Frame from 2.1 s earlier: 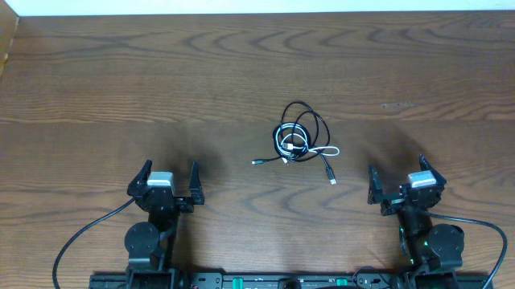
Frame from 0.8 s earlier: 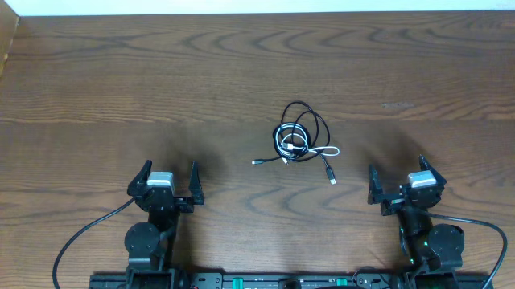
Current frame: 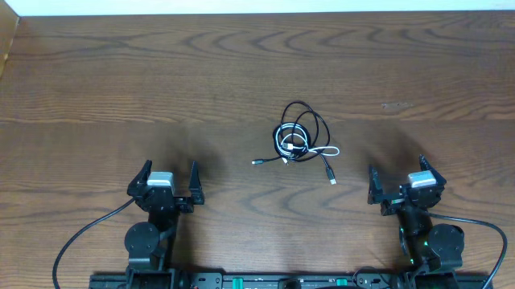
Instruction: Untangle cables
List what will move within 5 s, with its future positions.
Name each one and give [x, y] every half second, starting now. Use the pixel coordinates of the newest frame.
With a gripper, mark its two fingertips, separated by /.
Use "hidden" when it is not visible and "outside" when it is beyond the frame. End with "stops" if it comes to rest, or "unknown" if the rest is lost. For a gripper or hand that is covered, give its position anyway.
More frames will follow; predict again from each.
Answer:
black cable: [301, 138] [301, 138] [301, 138] [301, 138] [301, 138] [301, 138] [301, 138] [301, 138] [301, 138] [302, 140] [305, 152]
white cable: [299, 143] [299, 143] [299, 143] [299, 143] [299, 143] [299, 143] [299, 143] [299, 143] [299, 143] [301, 145] [304, 158]
robot's left gripper: [152, 162]/[194, 164] [152, 163]/[194, 164] [154, 174]/[194, 172] [161, 168]/[201, 164] [157, 183]/[199, 175] [166, 128]/[206, 122] [170, 138]/[209, 132] [200, 123]/[237, 124] [243, 128]/[270, 133] [270, 142]/[288, 146] [285, 151]/[286, 151]
robot's right gripper: [372, 166]/[416, 158] [371, 166]/[416, 158] [368, 171]/[410, 165] [371, 168]/[413, 163] [365, 165]/[407, 159] [363, 164]/[404, 158] [363, 161]/[404, 157] [359, 153]/[398, 150] [358, 153]/[397, 151] [357, 153]/[397, 151] [357, 148]/[396, 146]

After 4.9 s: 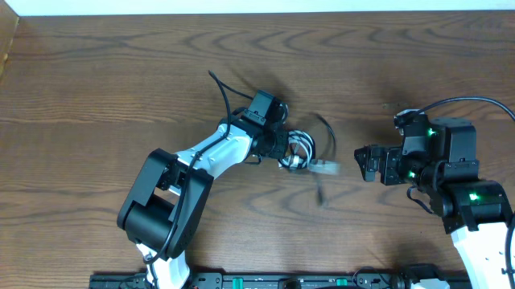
black cable: [304, 148] [307, 168] [308, 168] [310, 169] [304, 166] [296, 162] [300, 168] [294, 167] stops
white cable: [303, 154] [307, 172] [302, 164] [296, 157] [296, 159] [296, 162] [299, 169] [297, 167] [294, 167] [290, 169] [290, 169]
robot's left gripper: [281, 147]/[283, 148] [292, 151]/[293, 151] [298, 154]/[299, 154] [275, 144]/[276, 144] [249, 131]/[250, 131] [290, 125]/[291, 126] [305, 133]/[306, 134] stops
robot's right gripper: [357, 153]/[396, 151] [342, 152]/[376, 151] [318, 175]/[345, 170] [344, 175]/[344, 175] [377, 148]/[389, 149] [352, 150]/[372, 149] [321, 160]/[339, 153] [304, 171]/[319, 153] [303, 162]/[312, 149] [305, 163]/[310, 156] [302, 157]/[308, 148]

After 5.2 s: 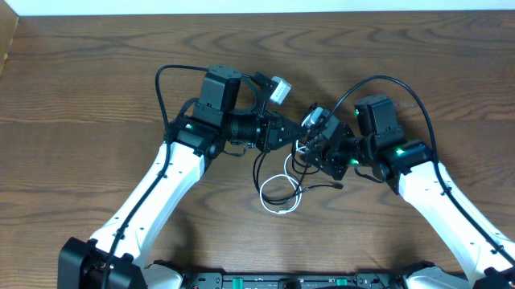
white cable: [290, 169] [290, 172] [286, 180] [284, 183] stops
robot's left gripper: [304, 131]/[305, 132] [302, 133]/[304, 134] [262, 147]/[274, 149] [227, 161]/[245, 162] [194, 155]/[212, 151] [191, 158]/[210, 154] [191, 159]/[210, 154] [191, 160]/[209, 156] [196, 160]/[215, 155] [208, 156]/[226, 153] [207, 156]/[226, 153]
robot's right gripper: [302, 156]/[308, 148] [307, 158]/[307, 158] [321, 158]/[321, 158] [302, 169]/[310, 162] [272, 174]/[285, 170] [256, 180]/[265, 178] [261, 181]/[261, 181] [258, 184]/[258, 184] [270, 154]/[270, 154] [274, 155]/[298, 148] [270, 152]/[285, 155]

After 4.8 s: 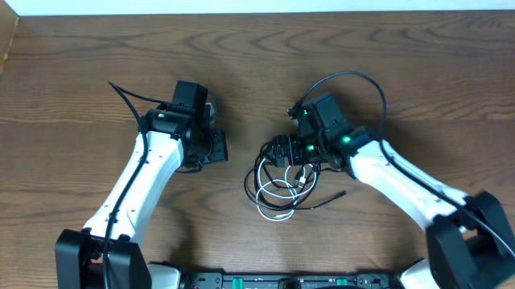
robot's left gripper: [207, 156]/[226, 153] [207, 157]/[225, 154] [207, 157]/[225, 154] [207, 157]/[226, 154] [226, 150]/[248, 149] [233, 159]/[256, 161] stops
robot's right gripper: [268, 153]/[297, 151] [264, 152]/[277, 157] [269, 151]/[269, 151] [261, 154]/[261, 154] [287, 99]/[287, 99] [322, 163]/[330, 163] [319, 191]/[328, 192] [306, 190]/[310, 191] [306, 190]/[310, 191] [305, 186]/[308, 187] [306, 187]/[306, 187]

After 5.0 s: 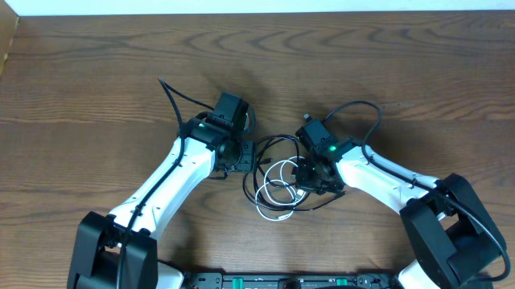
white cable: [280, 189] [282, 187] [284, 185] [284, 185] [284, 185] [284, 185] [284, 185] [284, 185] [281, 183] [273, 172] [269, 167]
robot's right gripper: [306, 187]/[306, 187] [293, 157]/[293, 157] [301, 148]/[304, 147] [314, 158]/[325, 158] [314, 168]/[323, 169] [309, 168]/[313, 169] [309, 167]/[312, 168] [311, 171]/[311, 171] [304, 157]/[304, 157] [307, 117]/[307, 117] [317, 109]/[321, 107]

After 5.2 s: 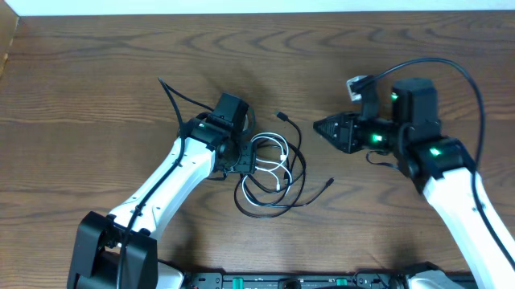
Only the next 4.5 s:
black cable: [277, 175] [277, 175] [277, 175] [277, 175] [276, 174] [276, 171] [280, 168] [286, 166] stops
white cable: [269, 166] [268, 166] [266, 166] [259, 167] [274, 152] [299, 124] [358, 88] [435, 78] [466, 101] [473, 128]
robot's left gripper: [228, 162]/[252, 163] [194, 162]/[221, 160] [193, 163]/[220, 160] [193, 164]/[220, 161] [193, 164]/[220, 161] [193, 164]/[220, 160] [202, 163]/[229, 159] [215, 160]/[242, 156] stops
robot's right gripper: [316, 125]/[321, 124] [290, 153]/[298, 154] [275, 159]/[283, 161] [264, 159]/[264, 159] [266, 127]/[266, 127] [323, 64]/[323, 64] [395, 2]/[395, 2] [477, 31]/[477, 31] [486, 102]/[486, 102] outside

